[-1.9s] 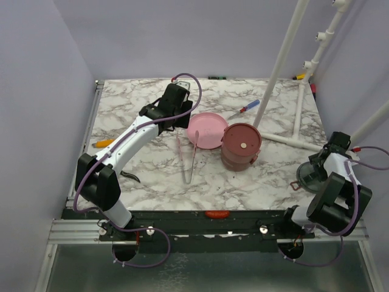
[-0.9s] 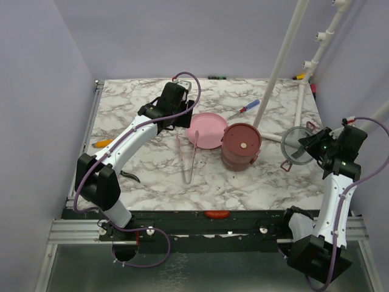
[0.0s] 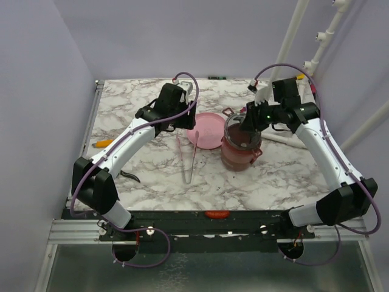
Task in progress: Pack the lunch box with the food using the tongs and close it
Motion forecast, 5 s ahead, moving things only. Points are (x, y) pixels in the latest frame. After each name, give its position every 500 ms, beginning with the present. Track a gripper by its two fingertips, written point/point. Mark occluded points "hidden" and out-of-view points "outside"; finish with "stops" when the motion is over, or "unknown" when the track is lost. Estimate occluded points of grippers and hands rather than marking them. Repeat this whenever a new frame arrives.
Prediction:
robot's left gripper: (182, 120)/(195, 123) (181, 121)/(194, 124) (181, 121)/(194, 124) (183, 122)/(196, 124) (184, 122)/(196, 124) (196, 116)/(209, 119) (220, 127)/(232, 130) (221, 127)/(232, 130) (221, 127)/(232, 130) (219, 127)/(231, 130) (217, 126)/(228, 129)
robot's right gripper: (242, 128)/(245, 126) (239, 133)/(242, 131) (239, 133)/(242, 131) (240, 135)/(244, 133) (237, 137)/(251, 130) (249, 139)/(271, 135) (258, 157)/(278, 158) (254, 160)/(274, 161) (257, 158)/(277, 160) (265, 153)/(285, 156) (264, 159)/(282, 162)

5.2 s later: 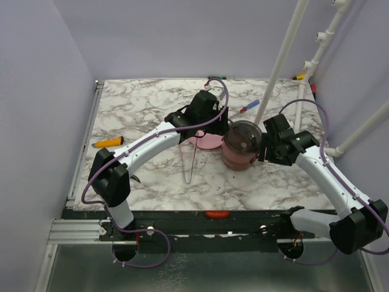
robot's left gripper: (217, 126)/(228, 129) (216, 110)/(227, 113) (210, 114)/(222, 116) (207, 114)/(219, 116) (207, 114)/(218, 116) (211, 112)/(222, 114) (214, 116)/(225, 117) (217, 118)/(227, 120) (217, 118)/(227, 121) (216, 119)/(226, 122) (209, 119)/(221, 122)
robot's right gripper: (262, 159)/(279, 162) (269, 152)/(287, 157) (249, 134)/(266, 135) (238, 132)/(252, 130) (235, 135)/(248, 131) (236, 133)/(251, 129) (254, 132)/(274, 133) (262, 157)/(280, 160) (261, 160)/(278, 164) (263, 154)/(280, 159) (262, 156)/(279, 161)

